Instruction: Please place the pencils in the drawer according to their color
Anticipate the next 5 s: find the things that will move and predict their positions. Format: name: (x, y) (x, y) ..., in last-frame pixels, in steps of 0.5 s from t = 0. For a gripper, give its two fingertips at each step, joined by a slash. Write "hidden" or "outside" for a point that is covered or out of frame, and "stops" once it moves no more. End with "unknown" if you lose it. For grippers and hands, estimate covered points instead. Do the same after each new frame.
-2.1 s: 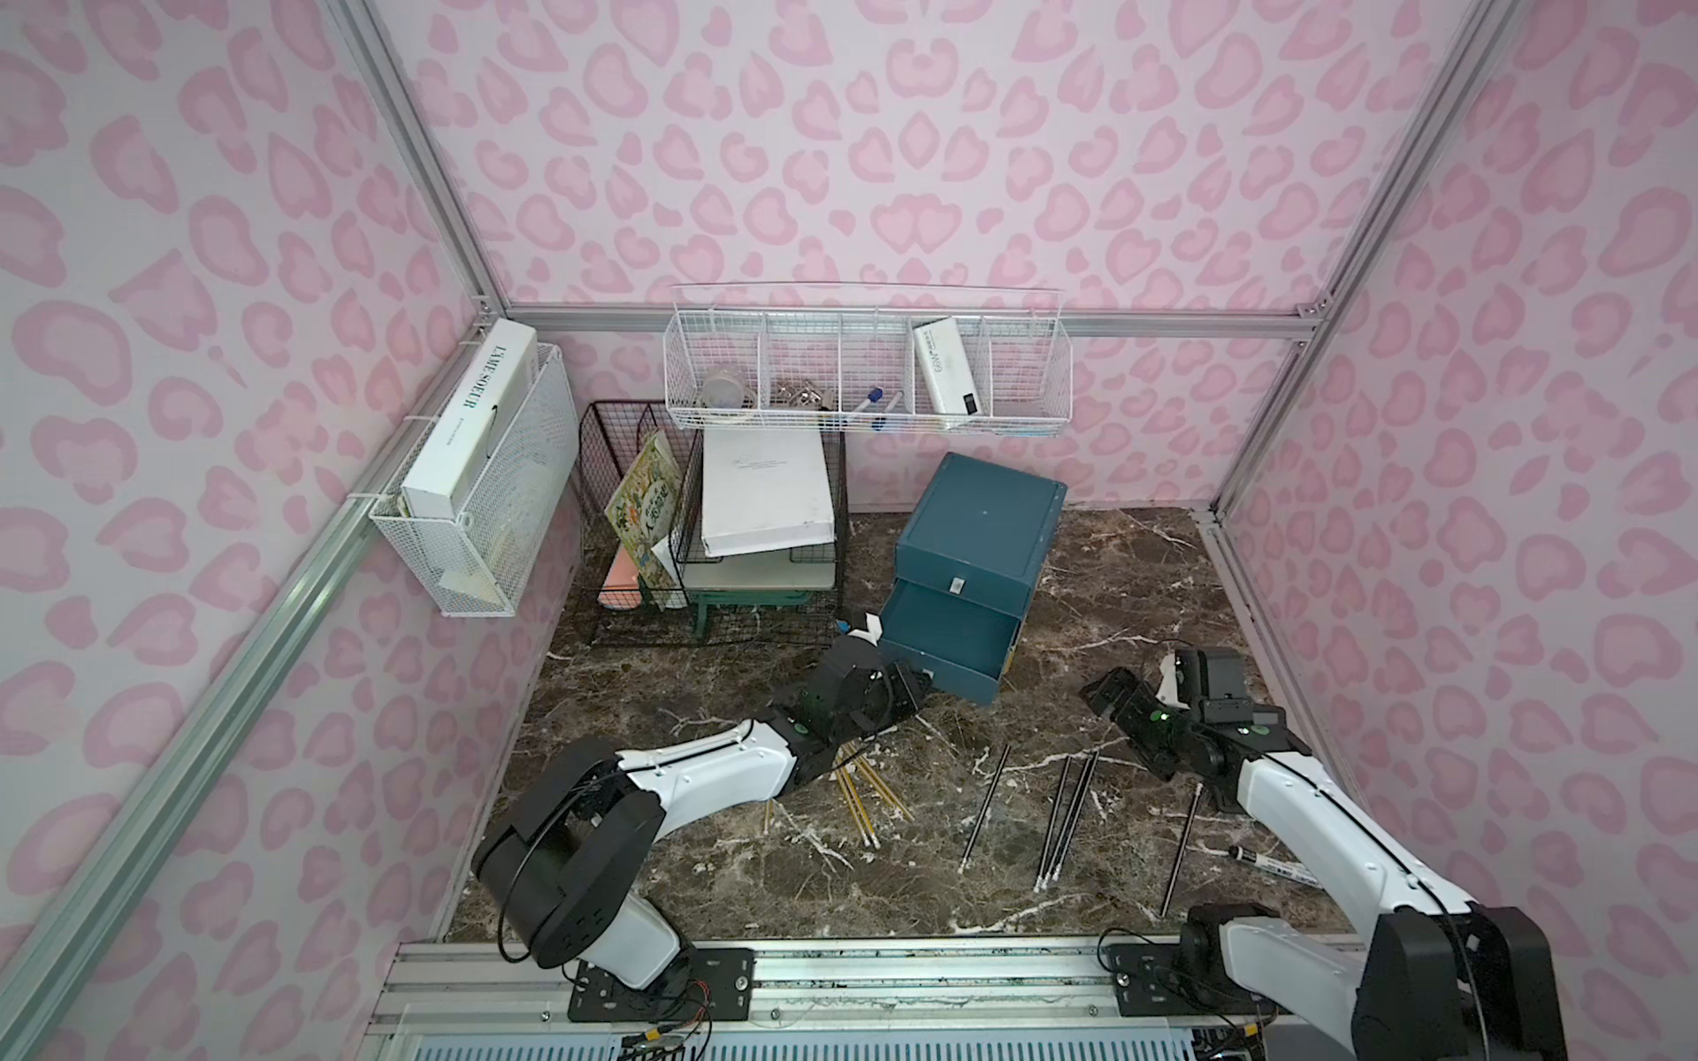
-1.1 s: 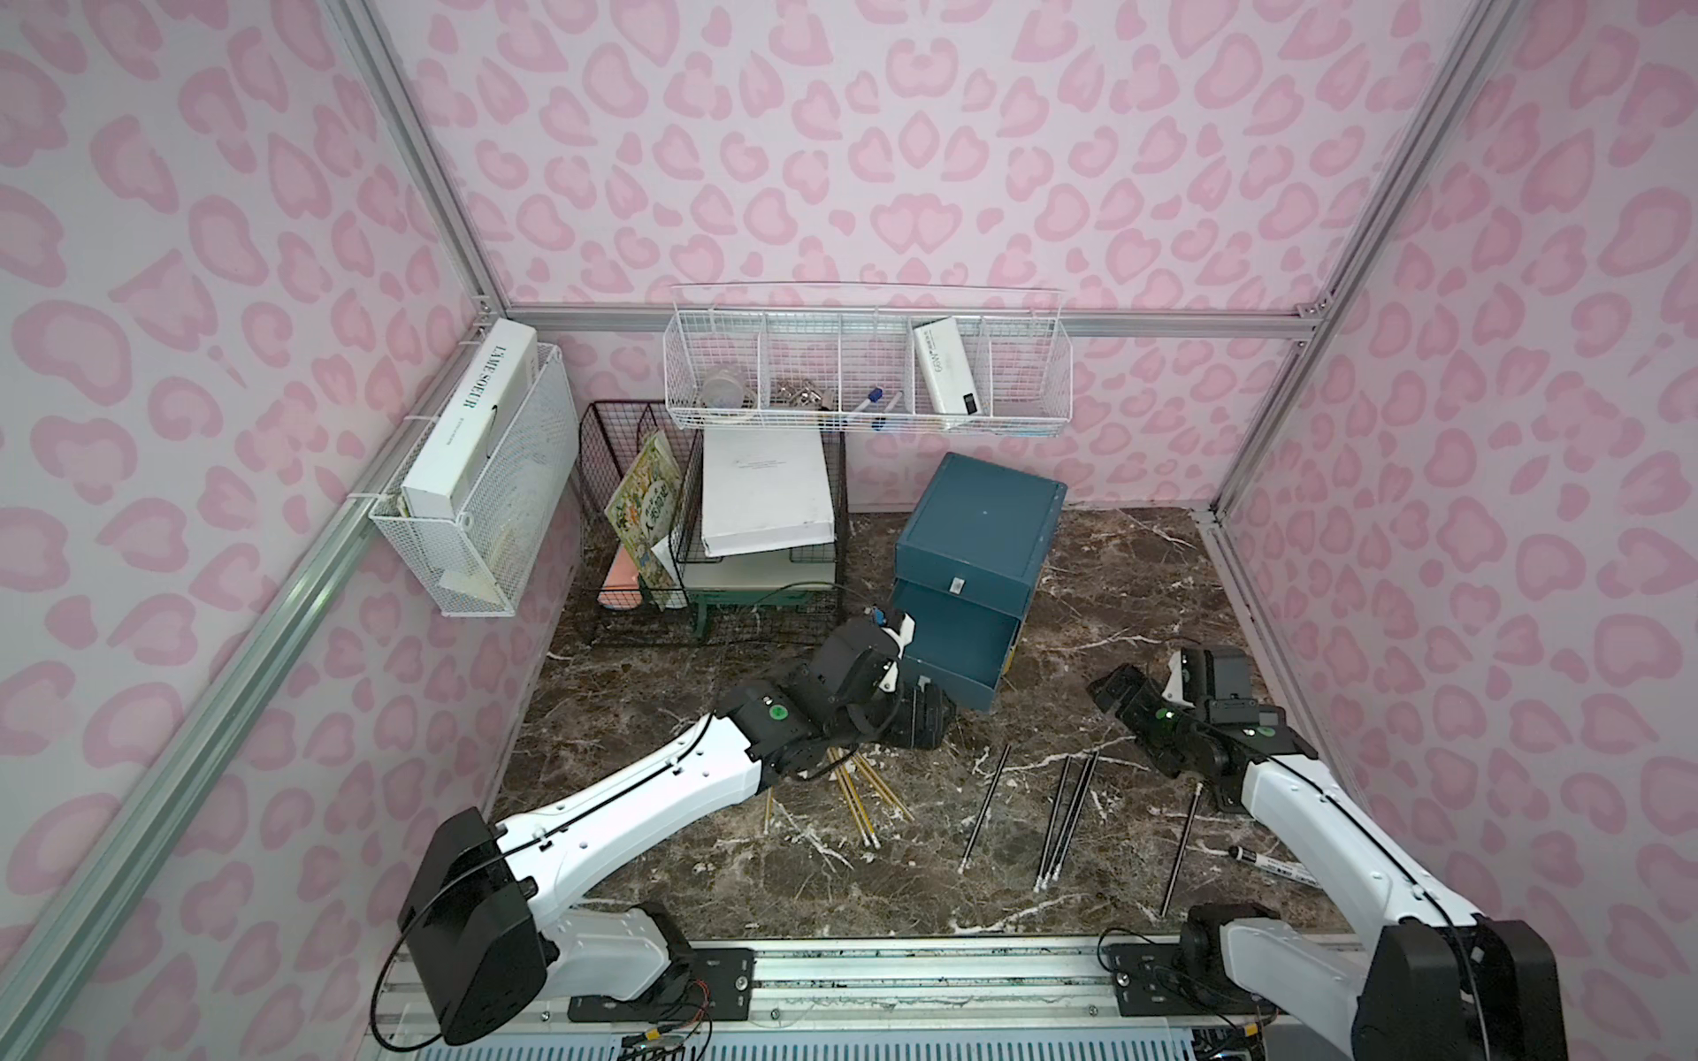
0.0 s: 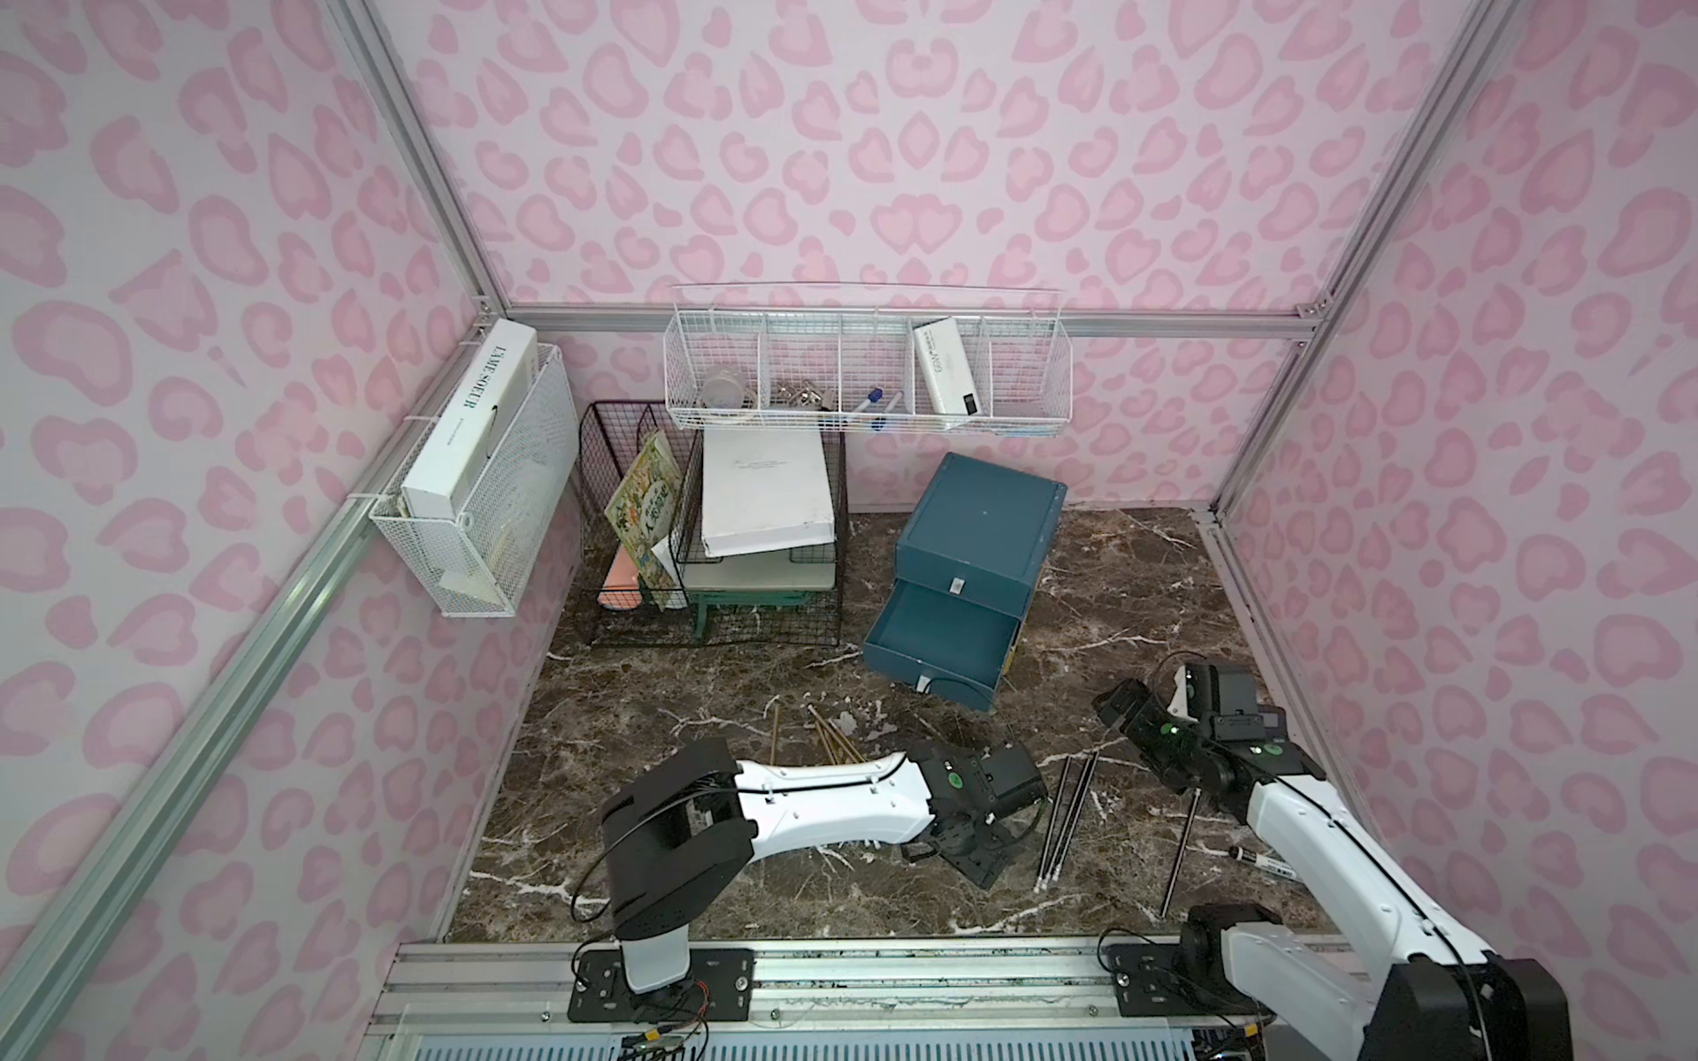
black pencil: hidden hidden hidden hidden (1003, 729) (958, 643) stops
left gripper: (1014, 846)/(984, 886) (1002, 849)/(980, 880) (998, 849)/(981, 871) (998, 849)/(982, 870) (993, 792)/(979, 813) (975, 694)/(964, 705) (991, 677)/(980, 691) (994, 672)/(983, 685) (983, 664)/(972, 677) (973, 647)/(958, 664) (986, 627)/(941, 670)
right gripper: (1093, 703)/(1109, 727) (1092, 697)/(1108, 721) (1095, 695)/(1111, 719) (1098, 690)/(1114, 714) (1101, 687)/(1117, 711) (1101, 677)/(1117, 701) stops

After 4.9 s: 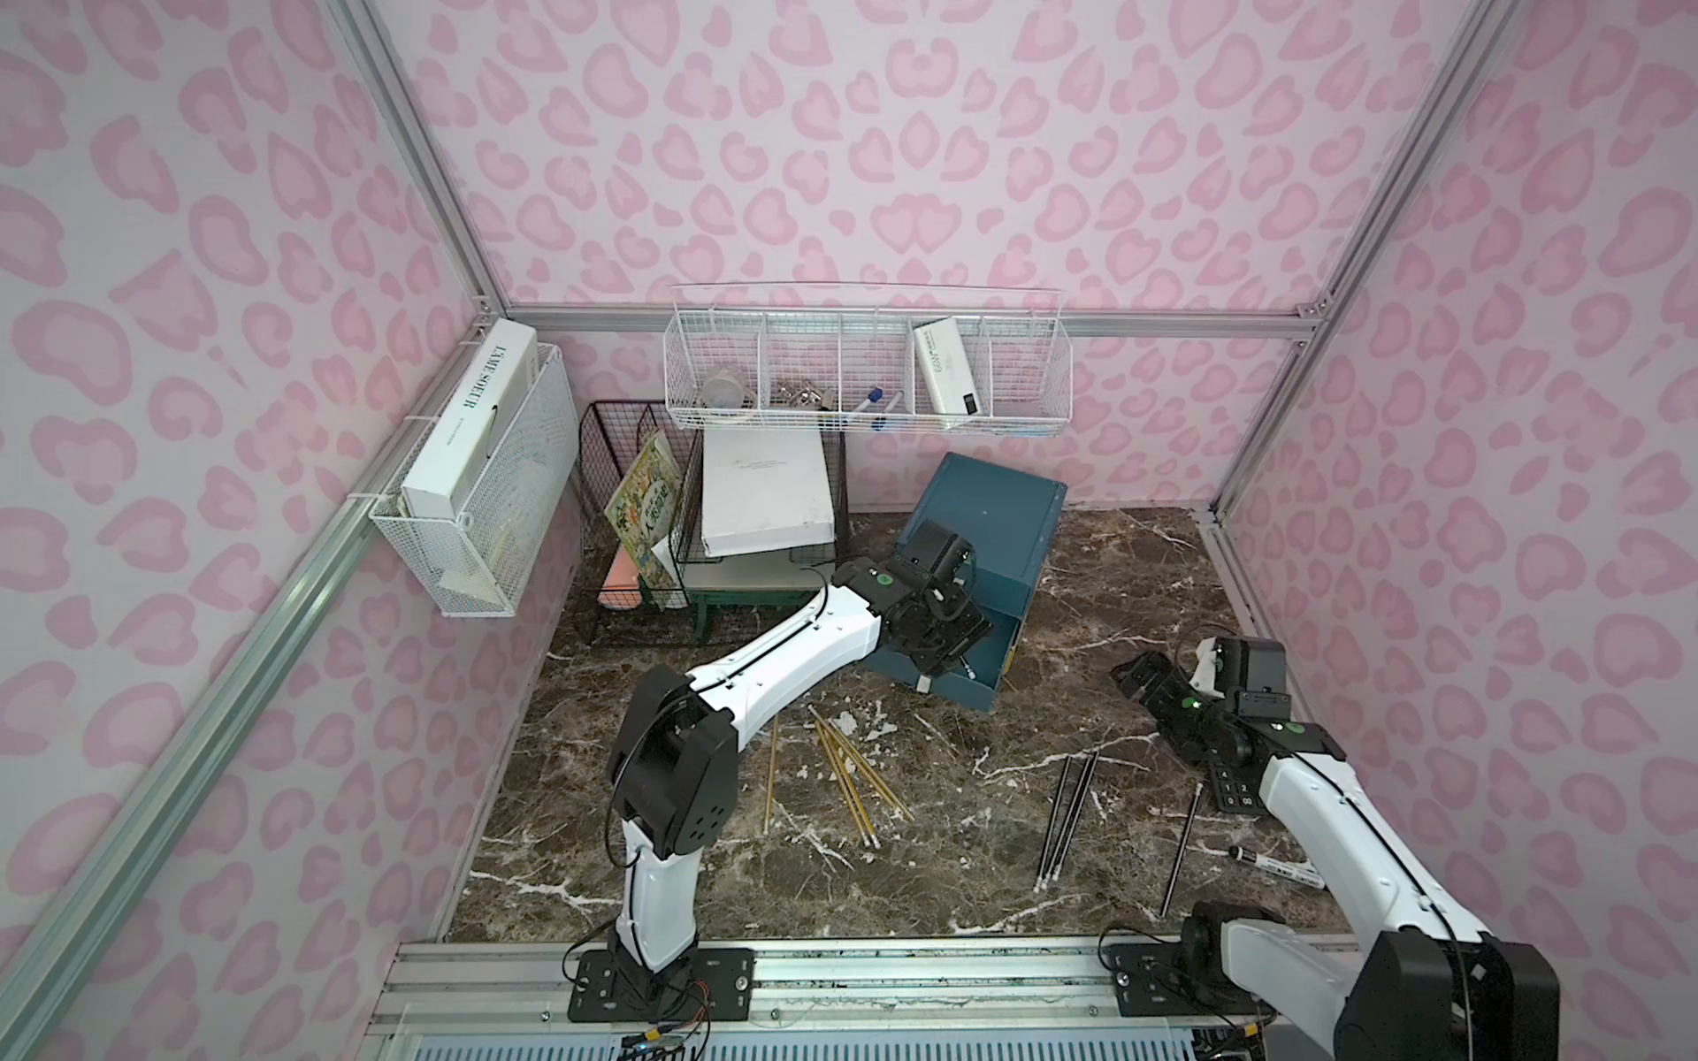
black pencil: (1053, 822) (1053, 822) (1053, 822) (1053, 822) (1053, 822) (1052, 822) (1044, 818) (1037, 814) (1027, 813) (1016, 816) (1010, 794)
left gripper: (984, 629)/(942, 671) (995, 617)/(935, 661) (1016, 645)/(974, 693) (1053, 766)/(1031, 804) (1072, 840)/(1037, 847) (1069, 845)/(1036, 847) (1056, 838)/(1031, 840) (1043, 832)/(1025, 832) (1030, 827)/(1017, 826) (1018, 826)/(1005, 823) (1010, 807)/(997, 805)

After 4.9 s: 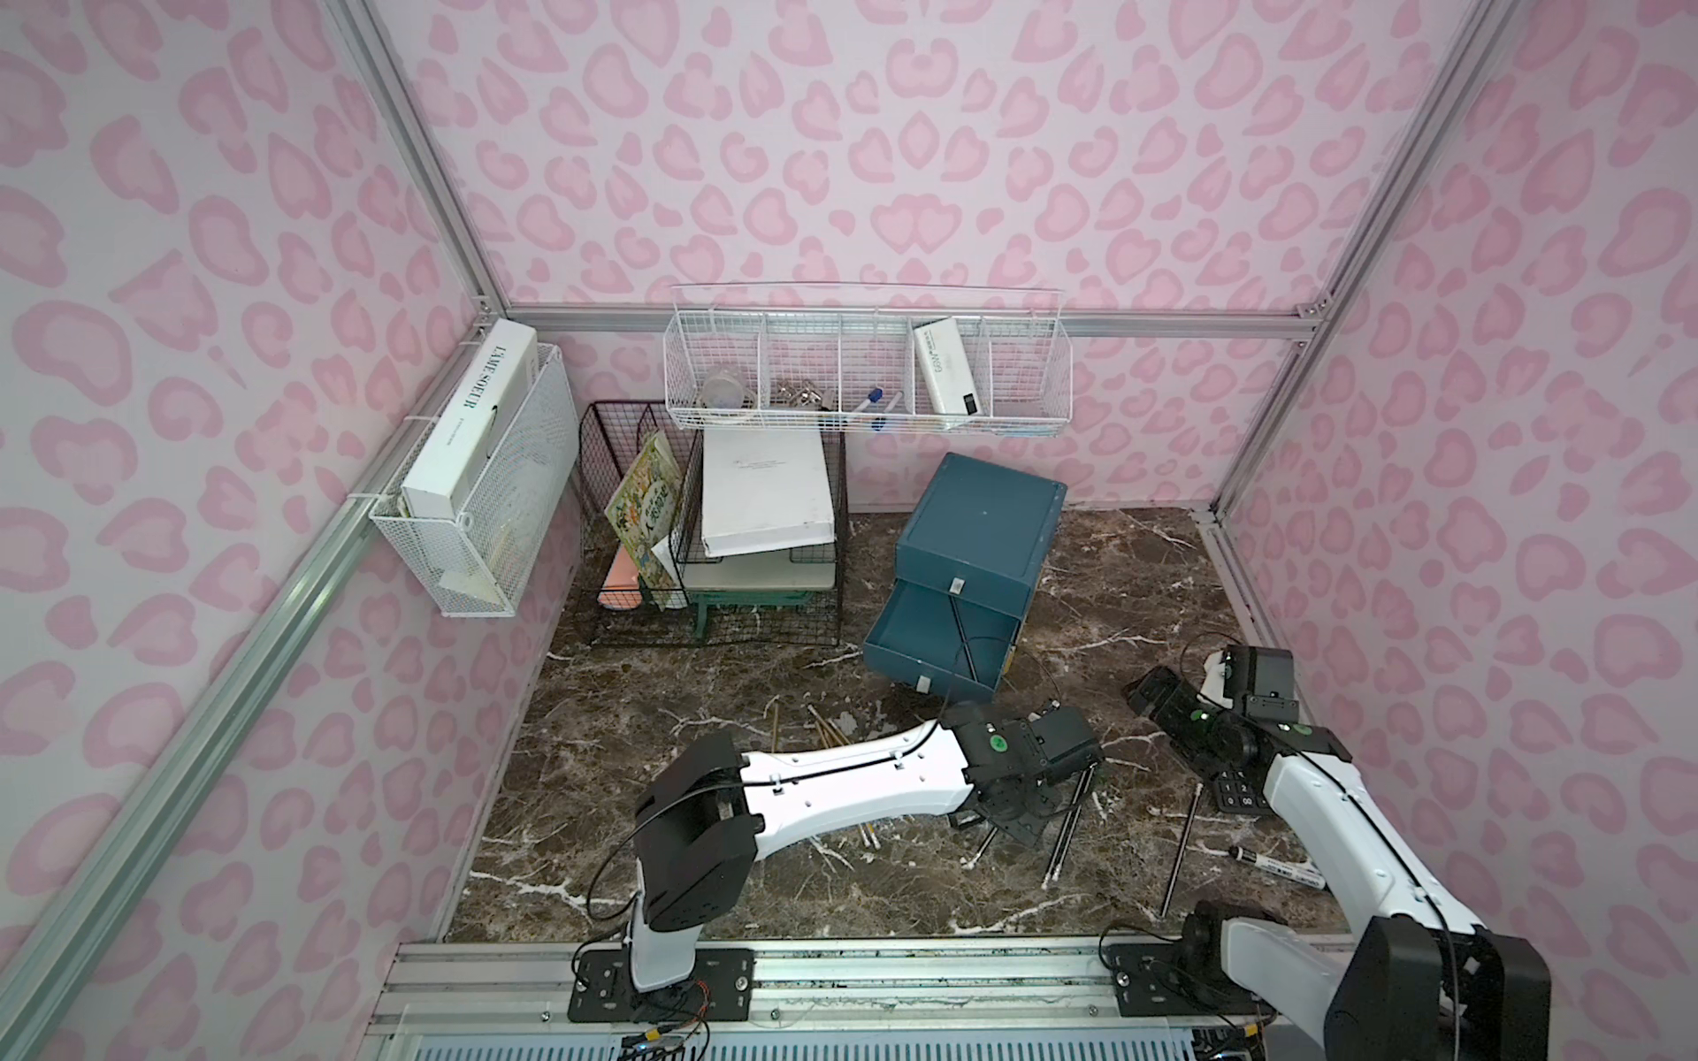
black pencil: (1011, 809) (1006, 734) (984, 657) (977, 644) (964, 640) (947, 633) (935, 635) stops
left gripper: (1011, 820)/(998, 817) (1009, 758)/(993, 755) (998, 682)/(984, 688) (995, 660)/(983, 670) (979, 648)/(968, 659) (960, 639)/(950, 649) (966, 622)/(931, 649) (990, 606)/(929, 650) (1040, 692)/(1003, 737) (1083, 792)/(1058, 834) (1090, 826)/(1059, 861)

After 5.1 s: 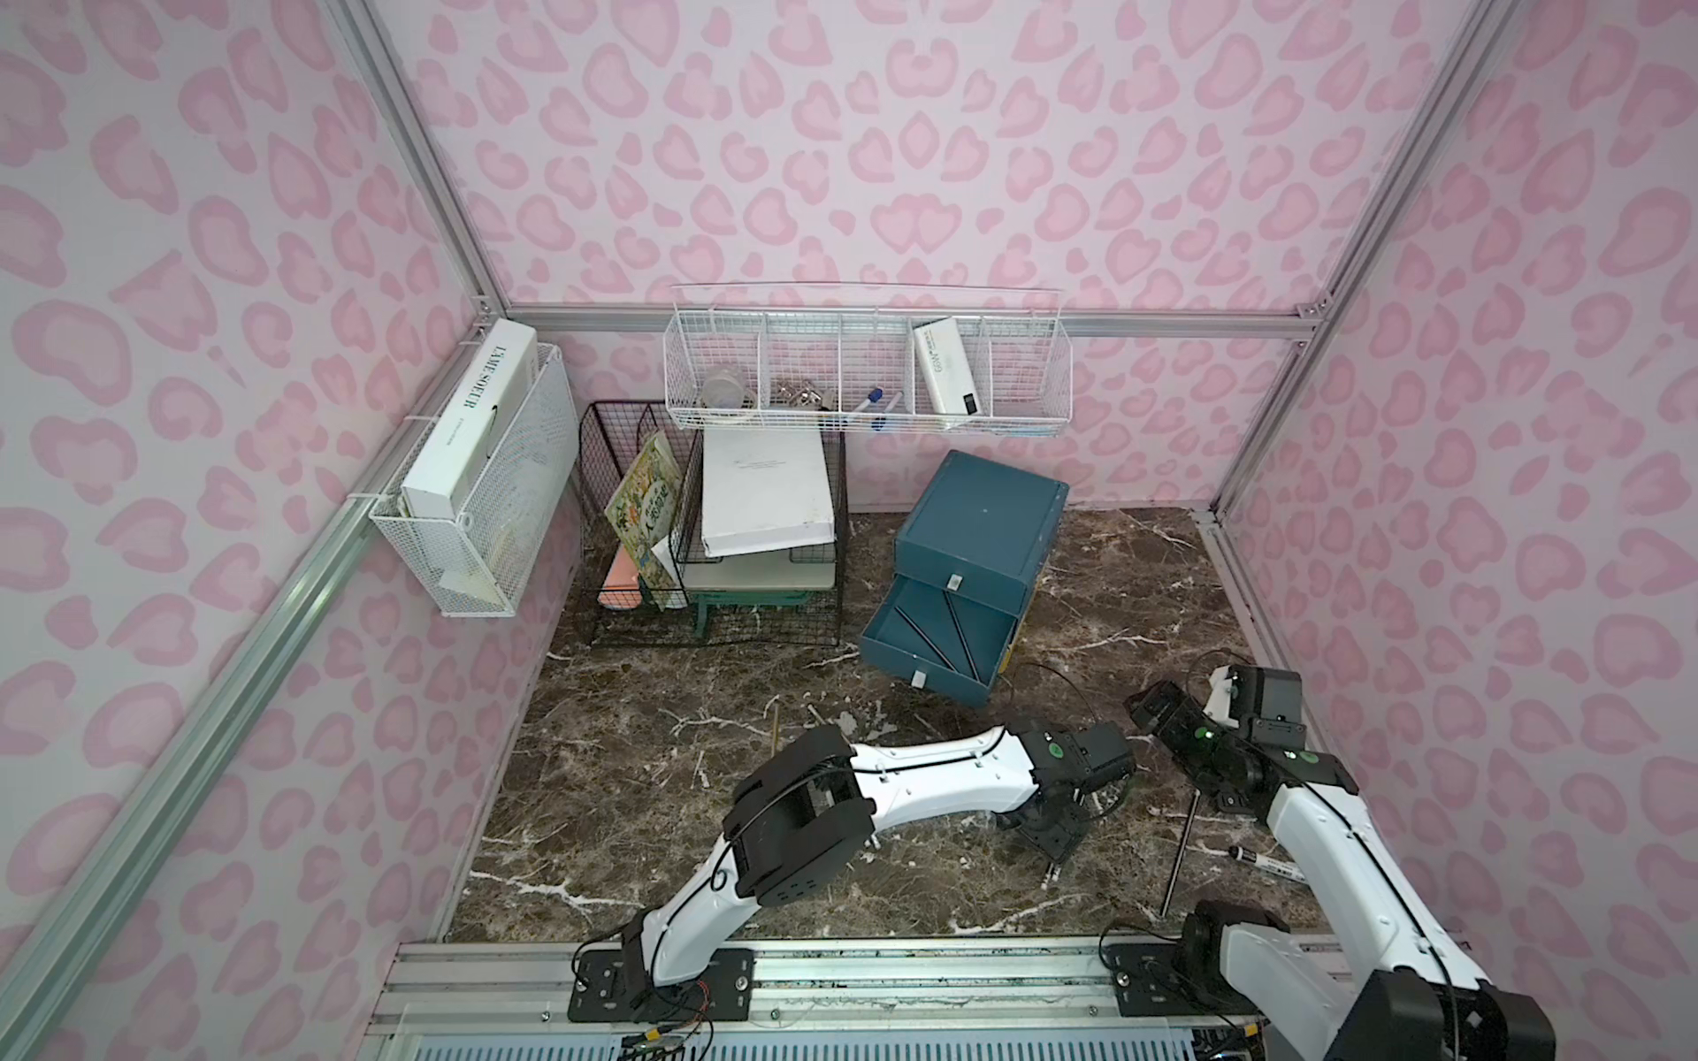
black pencil: (1067, 820) (1067, 820) (1070, 821) (1072, 822) (1065, 820) (1054, 816) (1043, 812) (1043, 805) (1045, 749) (1001, 680) (981, 653)
left gripper: (1088, 828)/(1056, 862) (1086, 832)/(1054, 864) (1078, 840)/(1057, 858) (1090, 826)/(1066, 852) (1087, 818)/(1061, 843) (1067, 819)/(1048, 829) (1048, 820)/(1035, 814) (1048, 815)/(1035, 810) (1048, 768)/(1033, 762) (1010, 699)/(994, 702) (994, 665)/(982, 675)

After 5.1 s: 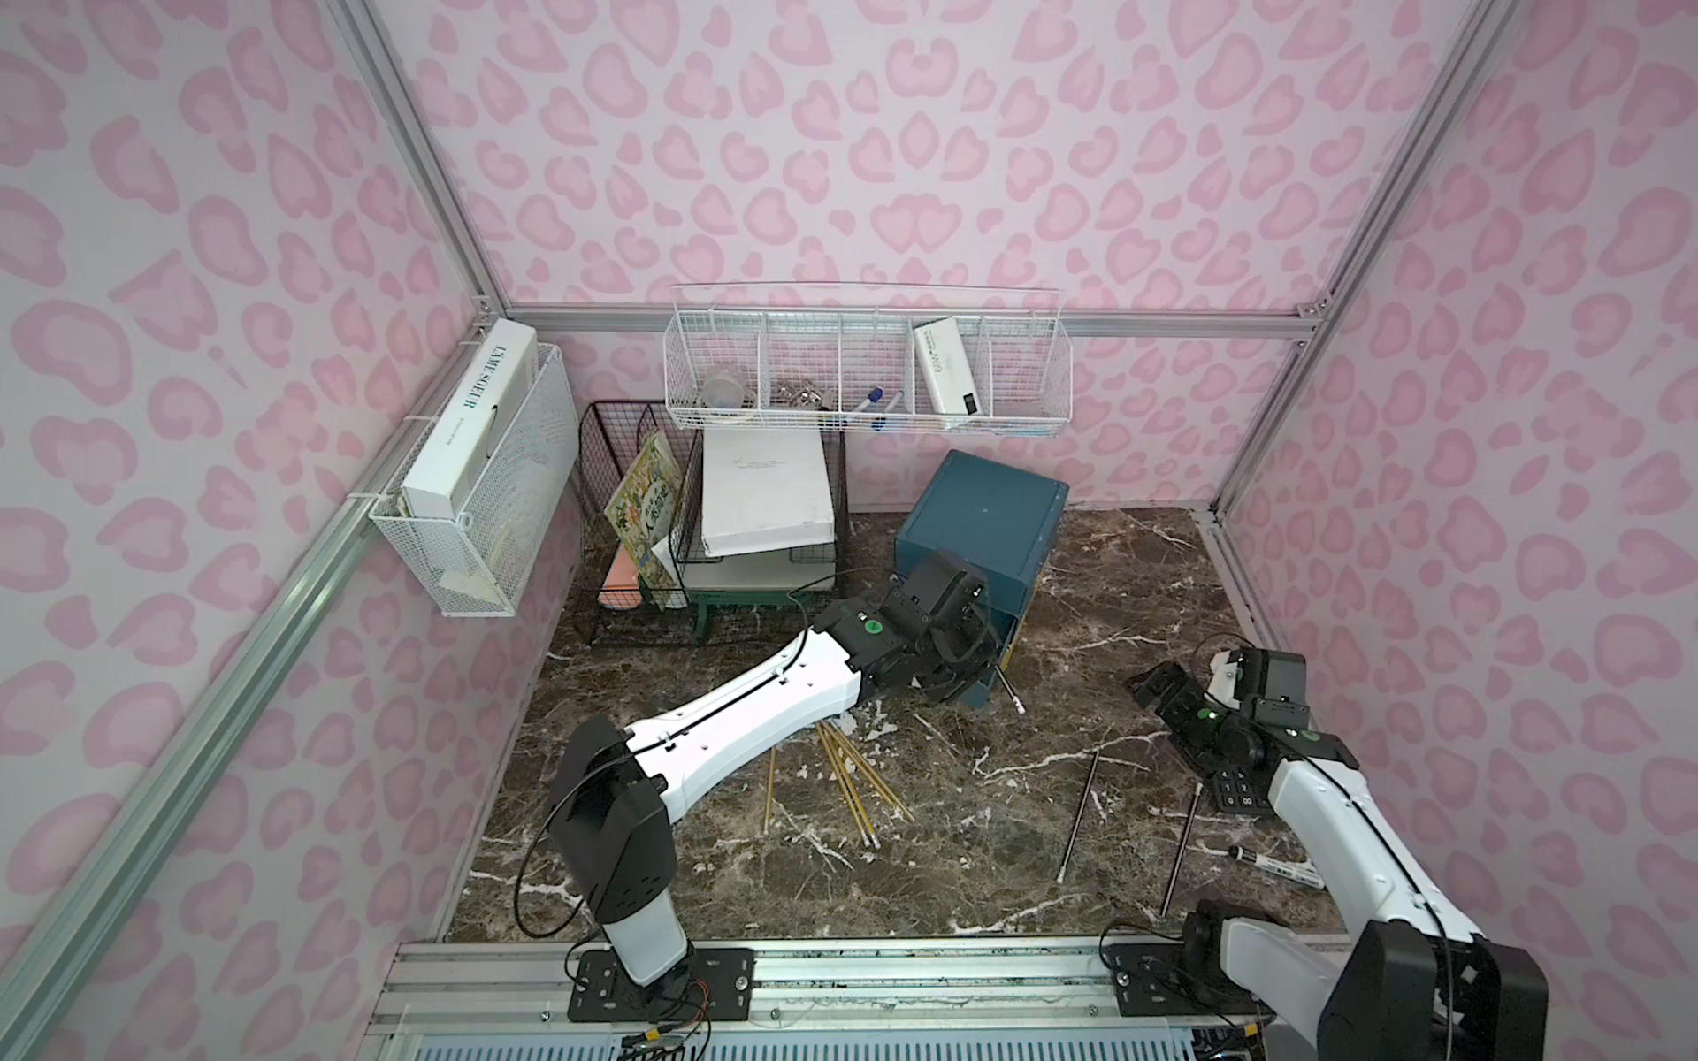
black pencil: (979, 650) (960, 640) (940, 631) (933, 630) (929, 631) hidden hidden (926, 634) stops
left gripper: (992, 660)/(982, 671) (973, 648)/(962, 659) (954, 636)/(943, 647) (960, 619)/(926, 647) (995, 616)/(939, 654) (1051, 661)/(999, 691) (1092, 772)/(1056, 806) (1112, 846)/(1082, 883) (1096, 854)/(1064, 889) (1074, 843)/(1059, 854) (1069, 829)/(1053, 831)
right gripper: (1125, 682)/(1141, 706) (1126, 682)/(1142, 706) (1127, 682)/(1143, 706) (1128, 682)/(1143, 706) (1128, 683)/(1144, 706) (1134, 683)/(1150, 707) (1153, 676)/(1169, 699) (1167, 676)/(1183, 700) (1175, 690)/(1191, 714) (1162, 695)/(1178, 716) (1148, 676)/(1164, 700)

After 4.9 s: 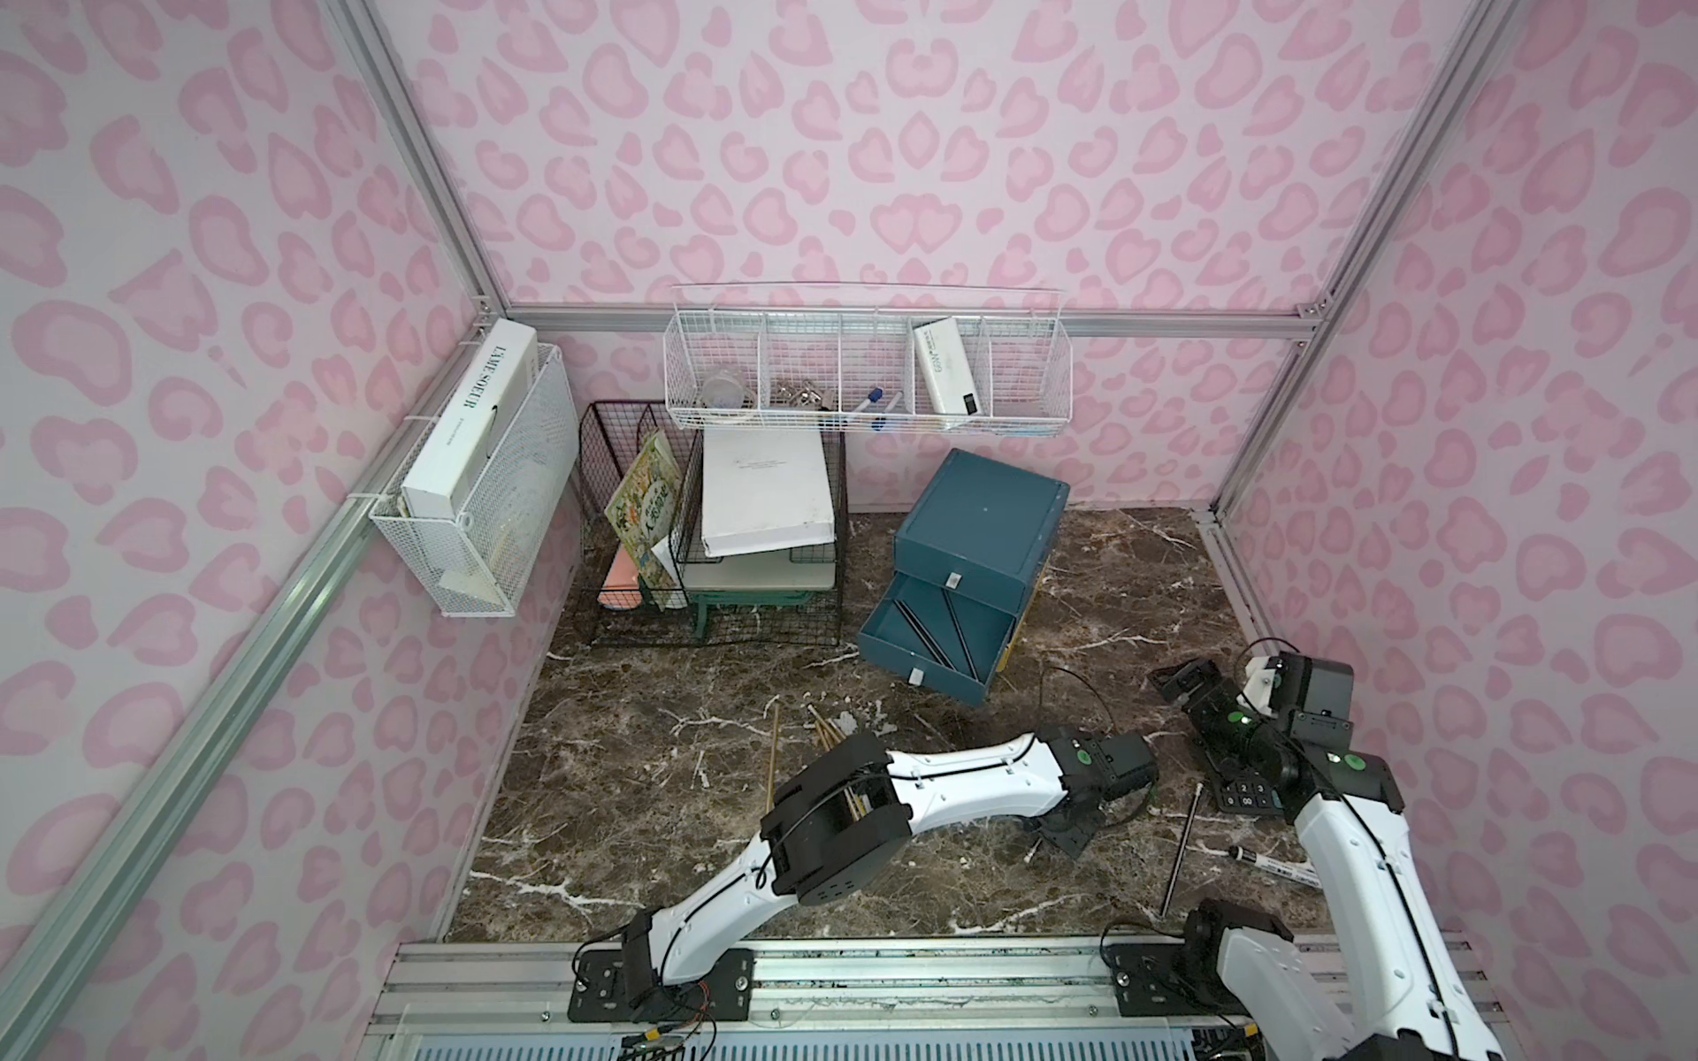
black pencil: (1067, 812) (1064, 806) (1064, 801) (1017, 708) (974, 652) (958, 642) (954, 645) (947, 641) (937, 630) stops
left gripper: (1069, 830)/(1053, 833) (1067, 822)/(1051, 822) (1067, 817)/(1051, 817) (1021, 734)/(1005, 734) (985, 681)/(971, 684) (977, 667)/(963, 674) (974, 663)/(962, 673) (964, 654)/(953, 665) (953, 637)/(941, 648) (960, 612)/(919, 640) (971, 592)/(908, 631)
right gripper: (1149, 676)/(1165, 700) (1143, 676)/(1159, 700) (1138, 682)/(1154, 708) (1140, 682)/(1156, 708) (1123, 679)/(1139, 703) stops

